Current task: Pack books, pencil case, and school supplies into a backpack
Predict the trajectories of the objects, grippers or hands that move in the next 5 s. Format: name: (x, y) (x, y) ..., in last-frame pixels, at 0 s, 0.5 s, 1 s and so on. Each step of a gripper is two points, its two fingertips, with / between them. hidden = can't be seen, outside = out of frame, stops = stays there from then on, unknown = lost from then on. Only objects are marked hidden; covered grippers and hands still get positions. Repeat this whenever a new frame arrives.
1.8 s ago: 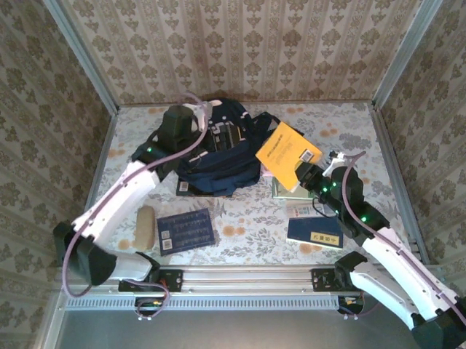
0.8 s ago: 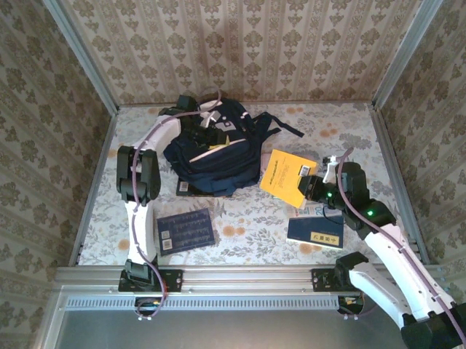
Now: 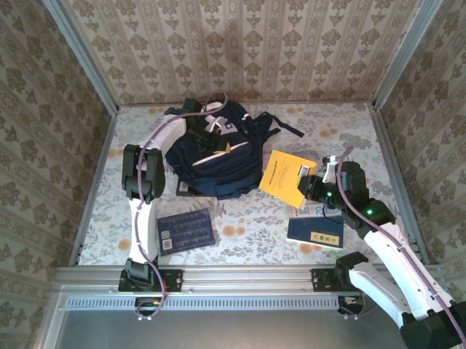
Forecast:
navy backpack: (218, 149) (215, 139) (213, 132) (214, 130) (213, 129) (210, 129) (209, 128) (208, 126) (202, 126) (196, 126) (198, 129)
yellow book: (288, 179) (284, 163) (274, 146) (256, 126) (240, 120) (226, 124) (215, 123) (205, 124) (193, 133) hidden hidden
left gripper: (229, 148)/(228, 152) (218, 111)/(217, 115) (210, 87)/(209, 91) (205, 84)/(204, 88) (201, 84)/(200, 88) (197, 85)/(197, 89) (195, 85)/(194, 88) (193, 82)/(192, 86) (188, 82)/(188, 86) (190, 84)/(190, 87) (192, 118)/(191, 122)
right gripper: (301, 182)/(300, 188) (298, 167)/(298, 173) (289, 149)/(289, 155) (270, 125)/(270, 130) (251, 116)/(251, 121) (232, 117)/(232, 123) (221, 115)/(222, 121) (216, 117)/(218, 125) (211, 123)/(213, 133) (225, 132)/(226, 140) (229, 156)/(229, 164)

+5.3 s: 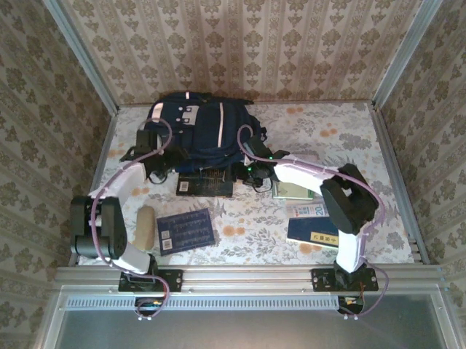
black book with antler design: (205, 180) (205, 180) (205, 180) (207, 181) (210, 182) (213, 183) (226, 184) (231, 185) (231, 185) (233, 184) (227, 149)
left gripper: (187, 153)/(185, 159) (187, 168)/(185, 173) (192, 170)/(190, 175) (197, 167)/(195, 173) (201, 164)/(200, 170) (208, 164)/(207, 172) (225, 178)/(227, 197) (227, 180)/(237, 215) (234, 183)/(237, 205) (232, 183)/(235, 196) (222, 152)/(220, 158)
right gripper: (226, 171)/(226, 179) (222, 161)/(227, 172) (225, 167)/(230, 174) (229, 170)/(233, 176) (233, 172)/(237, 178) (237, 174)/(241, 180) (246, 174)/(252, 180) (253, 174)/(259, 181) (254, 170)/(262, 180) (260, 157)/(273, 174) (275, 153)/(290, 172)

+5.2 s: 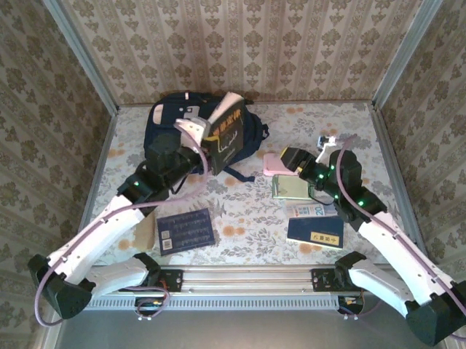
navy backpack: (202, 133) (202, 133) (202, 133) (202, 133) (202, 133) (202, 133) (202, 133) (203, 133) (207, 132) (213, 133) (222, 141)
black book with antler design: (224, 134) (234, 129) (238, 127) (246, 129) (273, 143) (301, 163) (303, 167) (301, 169) (301, 169) (299, 164) (284, 160)
left gripper: (218, 137)/(214, 142) (222, 131)/(219, 137) (223, 129)/(220, 136) (221, 130)/(222, 140) (221, 121)/(224, 135) (226, 111)/(226, 121) (231, 116)/(232, 127) (232, 120)/(232, 128) (227, 116)/(227, 121) (219, 106)/(219, 111) (221, 111)/(220, 116)
right gripper: (281, 153)/(296, 172) (264, 150)/(276, 173) (260, 142)/(266, 161) (267, 139)/(270, 149) (290, 152)/(291, 159) (313, 171)/(313, 177) (312, 172)/(312, 179) (310, 174)/(310, 180) (310, 174)/(310, 180) (309, 169)/(309, 175) (298, 162)/(298, 168)

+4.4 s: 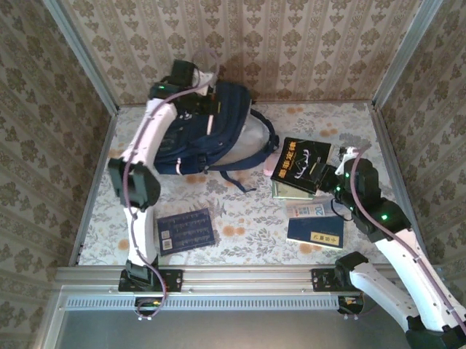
navy backpack: (211, 131) (220, 139) (229, 148) (236, 153) (242, 155) (234, 150) (205, 137) (195, 148) stops
black book with antler design: (301, 165) (287, 161) (272, 157) (253, 157) (232, 160) hidden hidden hidden hidden hidden hidden
left gripper: (219, 105)/(219, 111) (220, 110)/(220, 115) (222, 115)/(221, 119) (226, 118)/(225, 121) (232, 119)/(231, 122) (223, 113)/(222, 117) (200, 106)/(200, 111) (205, 106)/(205, 114) (190, 147)/(190, 154) (179, 194)/(180, 199) (179, 208)/(179, 213)
right gripper: (312, 171)/(312, 177) (300, 163)/(300, 169) (289, 156)/(289, 162) (272, 152)/(272, 159) (251, 151)/(252, 160) (250, 130)/(250, 140) (263, 153)/(264, 161) (270, 170)/(270, 178) (255, 185)/(256, 193) (234, 207)/(236, 215) (220, 220)/(223, 229)

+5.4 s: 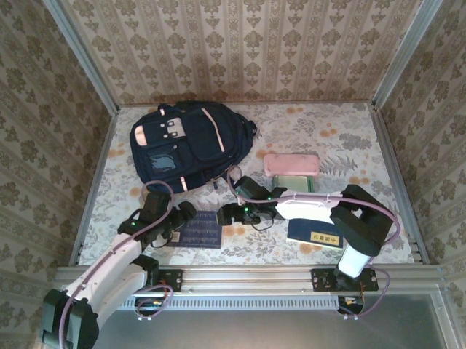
indigo book with barcodes: (195, 229) (197, 230) (197, 230) (199, 230) (198, 230) (215, 214) (222, 213) (224, 214) (219, 211) (220, 205) (227, 195)
left gripper: (193, 210)/(194, 215) (195, 214)/(195, 219) (190, 220)/(190, 224) (194, 219)/(194, 223) (194, 220)/(194, 225) (199, 211)/(199, 220) (207, 210)/(190, 236) (208, 210)/(199, 225) (200, 204)/(197, 212) (202, 192)/(200, 198) (214, 176)/(212, 181)
right gripper: (218, 213)/(221, 222) (219, 209)/(230, 221) (219, 209)/(230, 221) (213, 214)/(226, 222) (215, 219)/(221, 223) (231, 201)/(236, 206) (240, 206)/(245, 211) (241, 208)/(247, 214) (246, 205)/(257, 218) (246, 195)/(259, 210) (244, 181)/(252, 192)

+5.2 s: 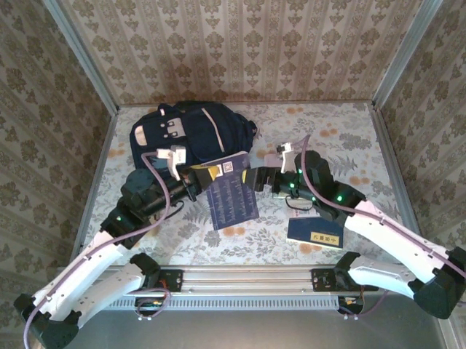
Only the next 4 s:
indigo book with barcodes: (230, 190) (224, 185) (227, 180) (255, 173) (287, 159) (292, 160) (290, 161) stops
left gripper: (218, 169)/(216, 174) (214, 164)/(211, 170) (211, 157)/(209, 164) (220, 146)/(218, 156) (219, 123)/(217, 135) (218, 109)/(210, 122) (220, 112)/(210, 125) (223, 115)/(217, 124) (227, 115)/(225, 121)
right gripper: (242, 175)/(250, 185) (229, 173)/(242, 170) (232, 176)/(236, 179) (259, 171)/(262, 176) (286, 159)/(289, 165) (291, 161)/(294, 167) stops

